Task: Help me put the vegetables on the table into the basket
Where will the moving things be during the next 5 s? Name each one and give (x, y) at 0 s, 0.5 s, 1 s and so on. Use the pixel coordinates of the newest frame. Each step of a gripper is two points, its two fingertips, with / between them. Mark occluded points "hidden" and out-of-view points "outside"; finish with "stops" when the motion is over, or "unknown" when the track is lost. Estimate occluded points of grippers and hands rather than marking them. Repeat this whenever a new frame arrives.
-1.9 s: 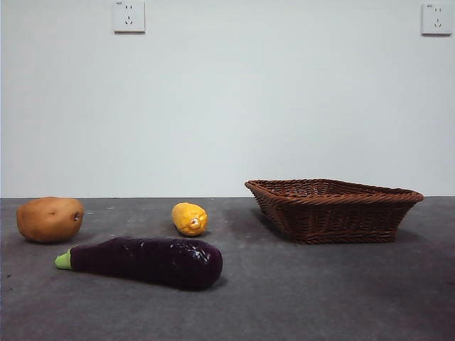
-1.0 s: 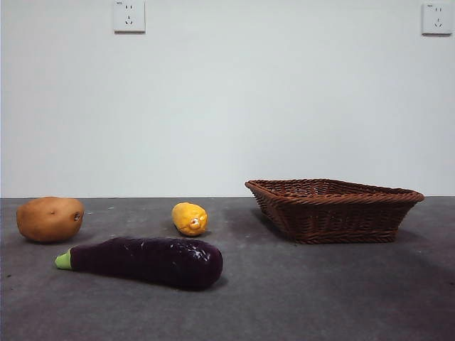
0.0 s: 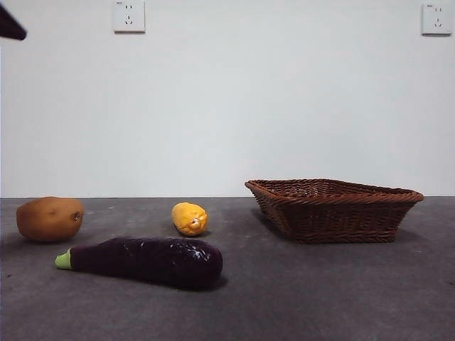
brown wicker basket: (334, 210) (334, 210) (334, 210) (334, 210) (336, 203) (340, 182) (349, 127) (363, 75) (382, 78) (393, 82) (386, 77)
left black gripper: (26, 36)/(20, 33) (50, 72)/(43, 68) (60, 86)/(53, 83) (68, 86)/(60, 82) (67, 86)/(60, 83) (65, 87)/(58, 84) (67, 93)/(62, 88) (125, 129)/(134, 122) (156, 184)/(198, 169) (150, 210)/(211, 192) (162, 229)/(213, 216)
right black gripper: outside (437, 84)/(454, 101) (381, 125)/(435, 143) (365, 158)/(421, 174) (349, 185)/(395, 200) (362, 167)/(384, 175) (379, 114)/(386, 116) (395, 61)/(402, 63) (423, 62)/(430, 64) (439, 63)/(447, 65) (435, 59)/(442, 61)

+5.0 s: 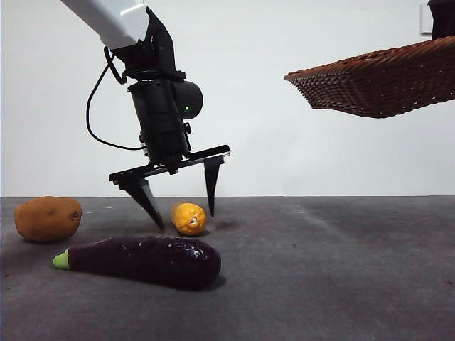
brown wicker basket: (386, 77) (386, 78) (379, 80) (359, 80) (349, 82) (352, 85) (350, 85) (349, 86) (348, 87) (345, 83) (327, 69)
yellow corn cob: (189, 219) (207, 191) (265, 1) hidden hidden hidden hidden (297, 99) (296, 99) hidden hidden
brown potato: (50, 220) (50, 220) (50, 220) (50, 220) (50, 220) (50, 220) (50, 220) (41, 220) (39, 220) (83, 150) (197, 21)
left black gripper: (163, 230)/(213, 217) (196, 199)/(220, 189) (257, 11)/(278, 2) (243, 64)/(289, 39) (184, 72)/(247, 46) (56, 97)/(129, 84) (2, 167)/(78, 153) (5, 224)/(83, 204) (20, 245)/(80, 228) (76, 171)/(117, 150) (198, 52)/(230, 17)
right black gripper: (435, 59)/(442, 61) (435, 60)/(442, 63) (418, 64)/(425, 66) (390, 65)/(398, 67) (375, 67)/(383, 69) (378, 70)/(385, 71) (377, 69)/(384, 71) (375, 69)/(382, 71) (374, 70)/(381, 72) (370, 67)/(377, 69) (353, 55)/(360, 56)

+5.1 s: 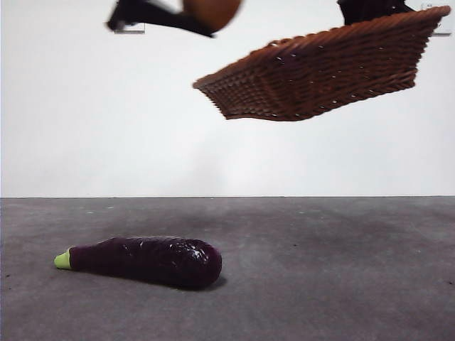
brown wicker basket: (325, 67) (296, 69) (331, 80) (363, 89) (364, 90) (380, 87) (376, 85) (339, 70) (309, 60) (316, 91) (330, 154)
brown potato: (212, 4) (272, 37) (328, 64) (364, 74) (366, 75) (383, 70) (381, 66) (351, 48) hidden (326, 92) (328, 144)
purple eggplant: (143, 262) (143, 262) (143, 262) (143, 262) (143, 262) (142, 253) (155, 181) (231, 29) hidden hidden hidden
left black gripper: (214, 37)/(245, 0) (242, 68)/(292, 28) (191, 37)/(211, 2) (128, 77)/(157, 94) (156, 251)/(173, 229) (154, 269)/(169, 250) (170, 189)/(184, 176) (232, 37)/(257, 27) (245, 36)/(281, 1) outside outside
right black gripper: (350, 53)/(358, 55) (324, 49)/(331, 51) (352, 62)/(359, 63) (387, 70)/(395, 72) (389, 70)/(396, 72) (410, 69)/(417, 70) (406, 67)/(413, 68) (368, 54)/(375, 55) (339, 41)/(346, 43) (341, 73)/(349, 74) (355, 141)/(363, 143)

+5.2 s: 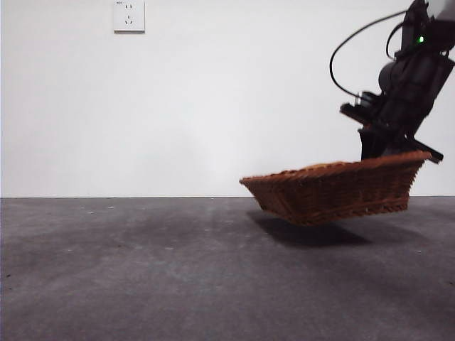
brown wicker basket: (337, 189) (344, 215) stops
brown potato: (330, 183) (333, 209) stops
right black gripper: (363, 180)/(370, 182) (370, 205)/(386, 210) (378, 106)/(441, 120) outside outside outside outside outside outside outside outside

